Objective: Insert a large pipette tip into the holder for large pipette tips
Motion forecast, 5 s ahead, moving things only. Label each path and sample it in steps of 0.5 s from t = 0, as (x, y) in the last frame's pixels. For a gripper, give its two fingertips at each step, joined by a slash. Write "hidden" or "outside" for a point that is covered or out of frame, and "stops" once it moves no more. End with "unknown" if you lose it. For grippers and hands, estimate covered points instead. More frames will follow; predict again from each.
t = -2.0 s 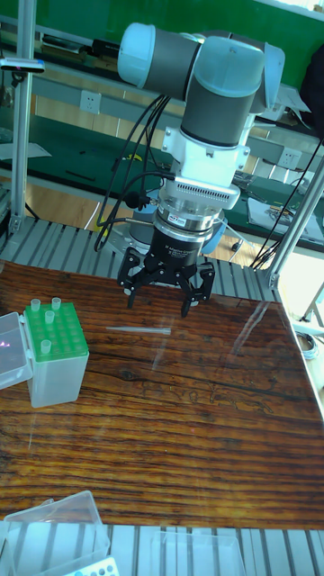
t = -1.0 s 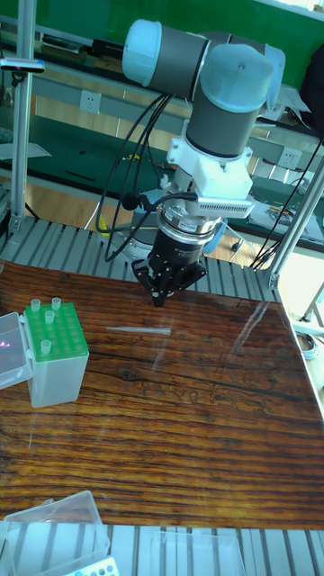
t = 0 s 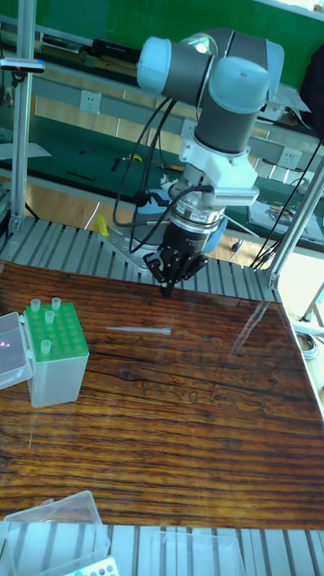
black two-finger gripper: (165, 296)/(168, 296) (176, 299)/(179, 299) (187, 302)/(190, 302) (188, 310)/(190, 309) (190, 317)/(192, 315) (193, 320)/(195, 319) (187, 316)/(189, 315) (187, 319)/(188, 317) (188, 322)/(189, 321) (190, 325)/(190, 323) (188, 326)/(188, 324)

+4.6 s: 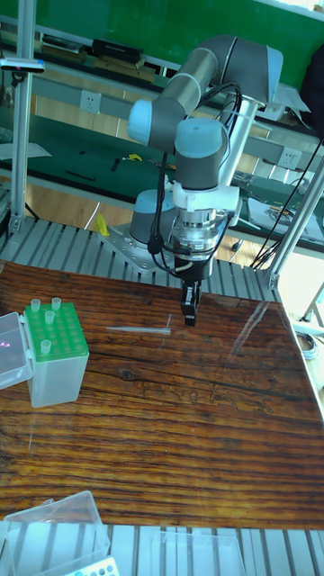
black two-finger gripper: (190, 325)/(190, 324) (187, 326)/(188, 324) (184, 318)/(184, 317) (180, 308)/(180, 307) (177, 301)/(177, 299) (173, 300)/(173, 298) (171, 299)/(170, 297) (173, 296)/(171, 295) (174, 294)/(172, 292) (175, 298)/(173, 296) (176, 302)/(174, 300)

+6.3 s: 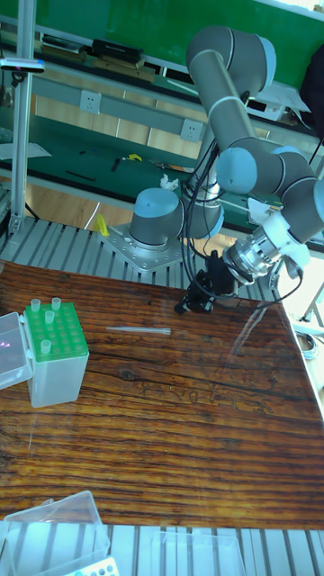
black two-finger gripper: (178, 312)/(177, 309) (176, 320)/(175, 313) (174, 329)/(172, 317) (171, 336)/(170, 320) (170, 333)/(169, 318) (168, 330)/(168, 315) (169, 329)/(169, 314) (171, 329)/(171, 314) (173, 329)/(173, 313) (175, 330)/(174, 315) (175, 331)/(174, 317)

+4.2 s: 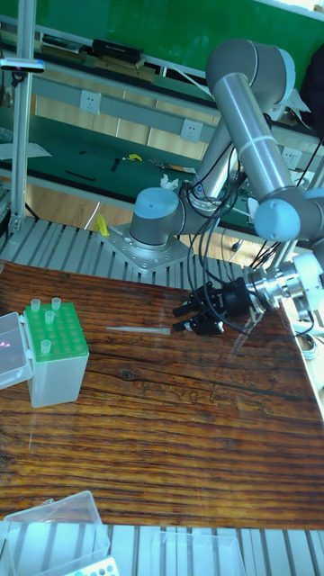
black two-finger gripper: (174, 328)/(174, 313) (176, 330)/(175, 316) (174, 331)/(173, 317) (171, 331)/(170, 318) (168, 332)/(168, 320) (167, 333)/(167, 321) (166, 334)/(166, 322) (166, 335)/(165, 323) (165, 334)/(164, 324) (165, 332)/(164, 325) (167, 329)/(167, 323)

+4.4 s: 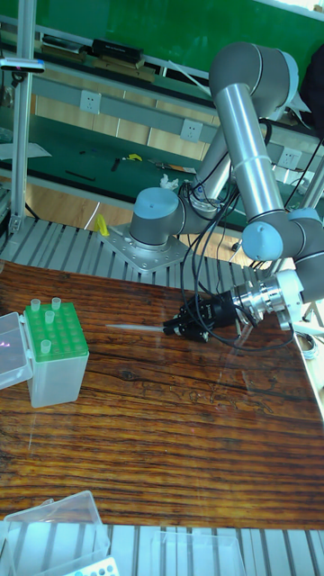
large clear pipette tip: (139, 327) (141, 326) (148, 322) (161, 314) (181, 314) (218, 325) (220, 316) (222, 308) (237, 313) (254, 321) (272, 330)
black two-finger gripper: (164, 332)/(164, 325) (167, 329)/(166, 323) (174, 325)/(174, 319) (190, 316)/(189, 311) (210, 316)/(209, 311) (245, 323)/(244, 320) (249, 317)/(247, 313) (253, 310)/(251, 306) (268, 313)/(267, 309) (286, 319)/(285, 315) (304, 325)/(303, 321)

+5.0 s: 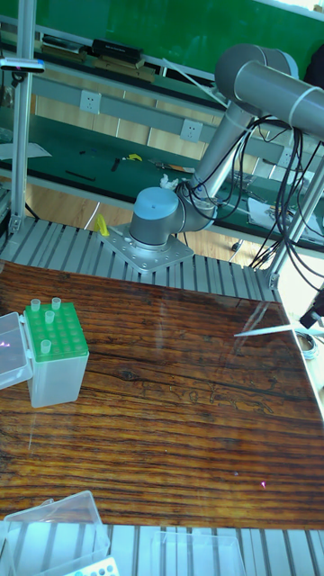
large clear pipette tip: (272, 330) (280, 327) (287, 324) (292, 324) (296, 324) (282, 327) (283, 328) (288, 328) (281, 329) (264, 330) (268, 327)
black two-finger gripper: (304, 325)/(303, 321) (309, 323)/(309, 320) (314, 321)/(315, 318) (317, 321)/(319, 319) (320, 321)/(322, 319) (304, 321)/(308, 320) (302, 321)/(308, 320) (304, 321)/(311, 320) (296, 321)/(304, 320) (277, 320)/(286, 319) (280, 318)/(289, 318)

